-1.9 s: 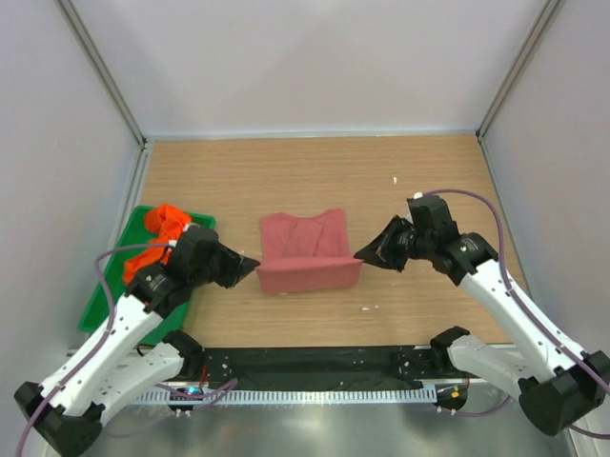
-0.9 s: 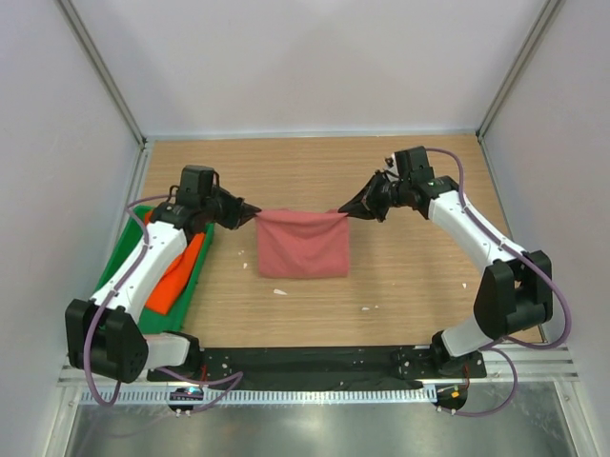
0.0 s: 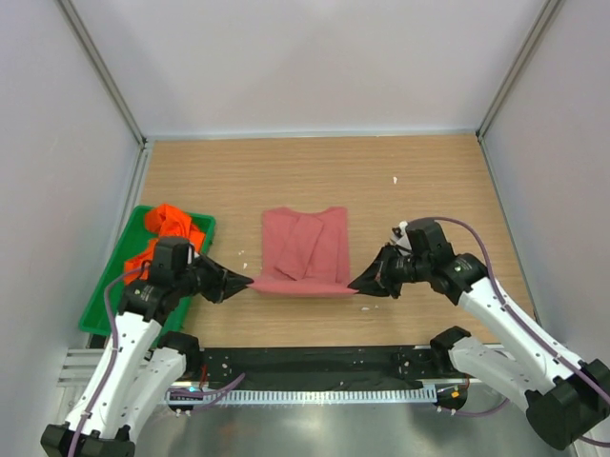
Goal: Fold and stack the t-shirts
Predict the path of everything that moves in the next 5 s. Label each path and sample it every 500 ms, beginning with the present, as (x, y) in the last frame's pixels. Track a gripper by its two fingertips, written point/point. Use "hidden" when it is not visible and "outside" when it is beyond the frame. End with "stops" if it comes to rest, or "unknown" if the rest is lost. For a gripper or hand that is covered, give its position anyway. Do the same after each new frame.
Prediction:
pink t-shirt: (305, 251) (305, 248) (306, 245) (306, 241) (304, 230) (297, 214) stops
robot's left gripper: (250, 280)/(250, 280) (252, 284)/(252, 284) (260, 231)/(260, 231) (269, 208)/(269, 208) (270, 193)/(270, 193) (270, 171)/(274, 165) (252, 165)/(277, 148) (258, 178)/(279, 174) (253, 195)/(276, 189) (255, 208)/(274, 203) (257, 216)/(260, 215)
robot's right gripper: (350, 288)/(350, 288) (346, 287)/(347, 287) (345, 241)/(345, 241) (349, 221)/(349, 222) (345, 206)/(345, 206) (345, 174)/(349, 193) (341, 173)/(361, 188) (350, 192)/(363, 195) (343, 200)/(355, 204) (342, 195)/(345, 196) (345, 191)/(345, 191)

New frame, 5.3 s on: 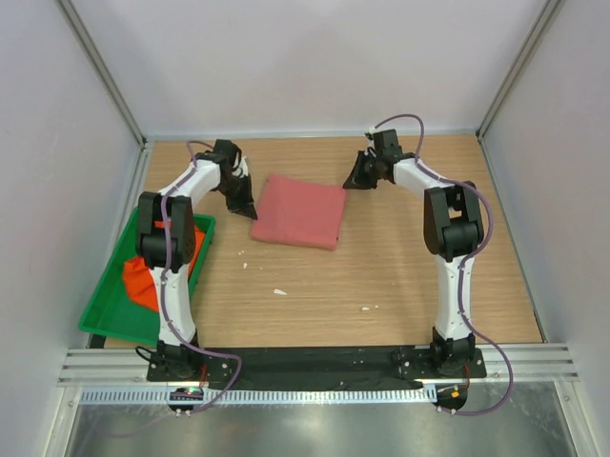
pink t-shirt: (299, 211) (301, 211) (301, 211) (301, 211) (301, 211) (299, 213) (298, 216) (323, 223) (381, 244) (434, 266) (462, 280)
robot's left gripper: (256, 217)/(256, 217) (245, 222)/(261, 217) (251, 209)/(266, 201) (279, 213)/(297, 209) (266, 227)/(285, 222) (263, 229)/(282, 224) (262, 230)/(281, 225) (253, 244)/(271, 238) (251, 248)/(269, 243) (260, 260)/(277, 255) (263, 262)/(279, 258)
robot's right gripper: (346, 186)/(346, 186) (340, 179)/(355, 184) (334, 183)/(356, 184) (338, 190)/(359, 196) (337, 196)/(350, 201) (332, 188)/(342, 191) (329, 193)/(330, 194) (366, 213)/(367, 214) (443, 250)/(444, 251) (492, 281)/(493, 283) (518, 301)/(519, 303)

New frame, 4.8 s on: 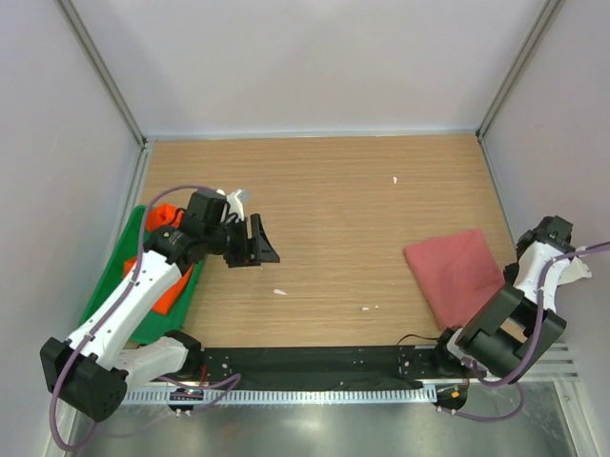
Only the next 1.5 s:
pink t-shirt: (457, 277) (471, 286) stops
robot's right gripper: (512, 295)/(512, 296) (523, 311)/(524, 313) (523, 317)/(523, 324) (526, 292)/(531, 308)

